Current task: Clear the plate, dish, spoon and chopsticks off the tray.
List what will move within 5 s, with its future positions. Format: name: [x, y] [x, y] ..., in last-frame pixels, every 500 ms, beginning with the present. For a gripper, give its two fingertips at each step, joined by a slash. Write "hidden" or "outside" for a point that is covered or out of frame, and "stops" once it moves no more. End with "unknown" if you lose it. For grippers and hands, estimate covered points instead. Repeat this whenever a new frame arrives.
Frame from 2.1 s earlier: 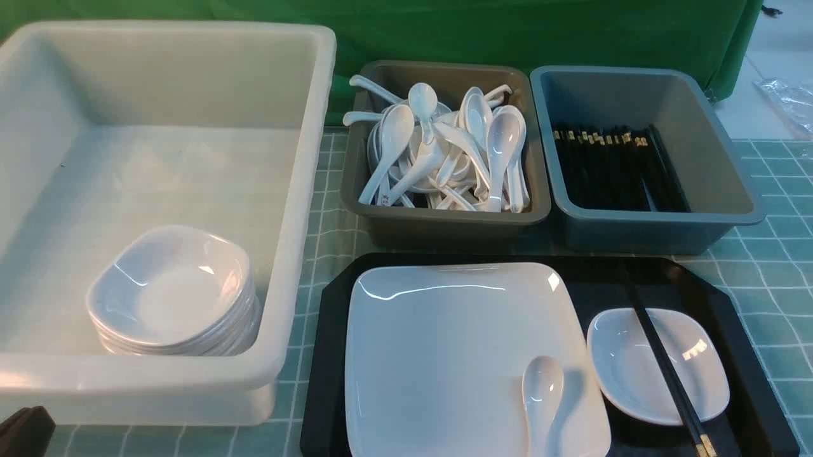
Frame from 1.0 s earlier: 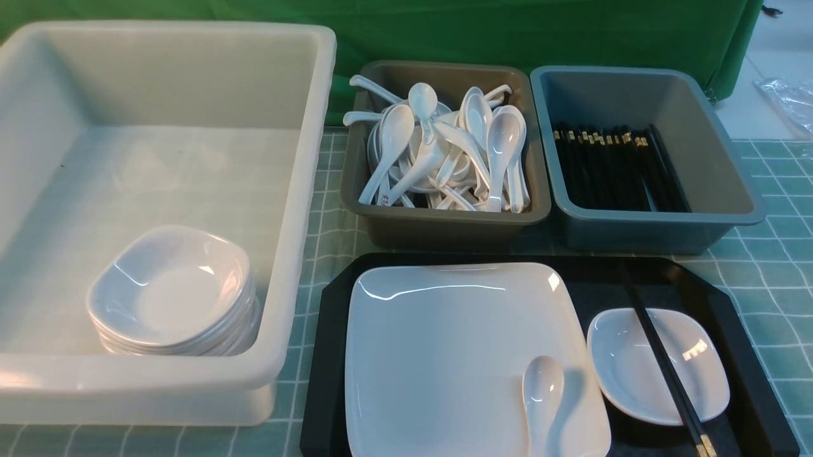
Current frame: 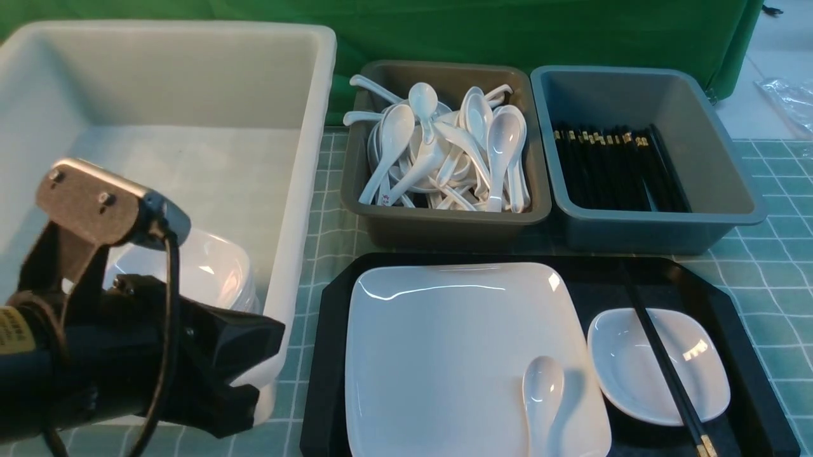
black chopsticks with gold ends: [667, 364] [667, 364] [667, 364] [667, 364] [681, 372] [670, 236] [649, 110] [652, 178] stops
small white dish: [658, 366] [658, 366] [658, 366] [658, 366] [658, 366] [658, 366] [658, 366] [658, 366] [658, 366] [658, 366] [578, 294]
robot's left gripper: [267, 334]/[269, 335] [267, 297]/[269, 298] [258, 308]/[260, 310] [259, 321]/[261, 324] [257, 321]/[259, 324] [246, 249]/[248, 252] [265, 290]/[267, 293] [262, 310]/[263, 313] [263, 320]/[264, 323] [264, 325]/[266, 328] [266, 337]/[268, 340]
robot's right gripper: outside outside [696, 382]/[727, 376] [637, 366]/[675, 358] [656, 376]/[665, 373] [637, 156]/[647, 154] [625, 92]/[655, 95] [682, 117]/[695, 113] [692, 426]/[716, 388] [645, 431]/[665, 392] [654, 417]/[660, 399]

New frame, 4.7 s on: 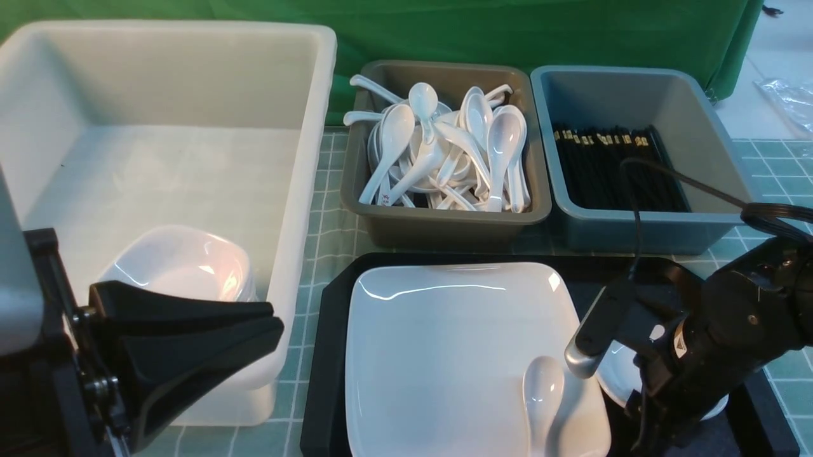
small white dish: [658, 366] [525, 246] [359, 161] [175, 223] [168, 284] stops
white soup spoon: [542, 411] [542, 411] [542, 411] [542, 411] [542, 411] [542, 411] [542, 411] hidden hidden [505, 313] [473, 68]
robot's left gripper: [264, 325]/[266, 328] [257, 336]/[259, 339] outside outside outside outside [339, 404]/[340, 405] [526, 429]/[556, 448] [513, 425]/[554, 454] [525, 313]/[536, 322] [446, 52]/[468, 59]
robot's right gripper: [642, 432]/[658, 397] [662, 373]/[665, 367] [293, 197]/[297, 190] [134, 270]/[138, 263] [147, 335]/[183, 271] [333, 228]/[345, 212] [755, 414]/[771, 398] outside outside outside outside

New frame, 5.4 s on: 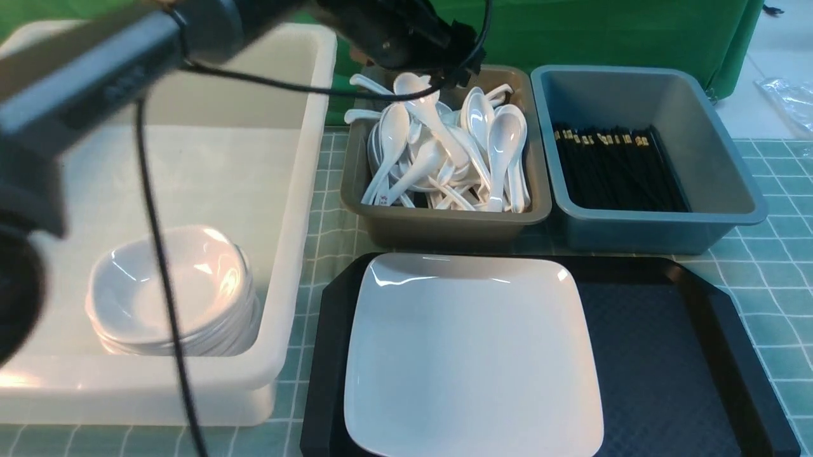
large white square plate: [473, 357] [473, 357] [473, 357] [473, 357] [475, 357] [458, 338] [354, 238] [250, 139] [117, 99] [118, 130] [120, 162]
robot's left gripper: [420, 59]/[463, 75] [411, 339]/[412, 341] [369, 422]/outside [373, 428]/outside [378, 425]/[371, 447] [429, 455]/outside [438, 413]/[438, 419] [341, 166]/[342, 173] [99, 130]/[102, 134] [132, 139]/[135, 143] [135, 164]/[167, 197]
robot's right gripper: outside outside outside outside outside outside outside outside [810, 244]/[812, 242] [801, 261]/[806, 258] [788, 287]/[793, 283]

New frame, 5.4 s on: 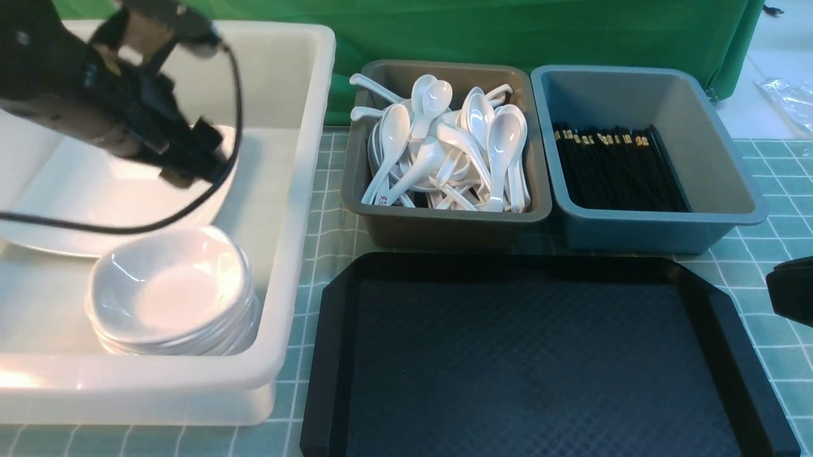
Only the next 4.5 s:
robot's left gripper: [183, 132]/[221, 159] [180, 224]/[180, 224] [89, 272]/[91, 273] [92, 276]/[94, 277] [93, 276]/[94, 277] [94, 278]/[95, 279] [93, 278]/[95, 279] outside/[0, 323] [26, 421]/[27, 421] [24, 421]/[26, 421]
robot's right gripper: [787, 289]/[794, 283] [786, 291]/[796, 284] [782, 291]/[796, 280] outside outside outside outside outside stops

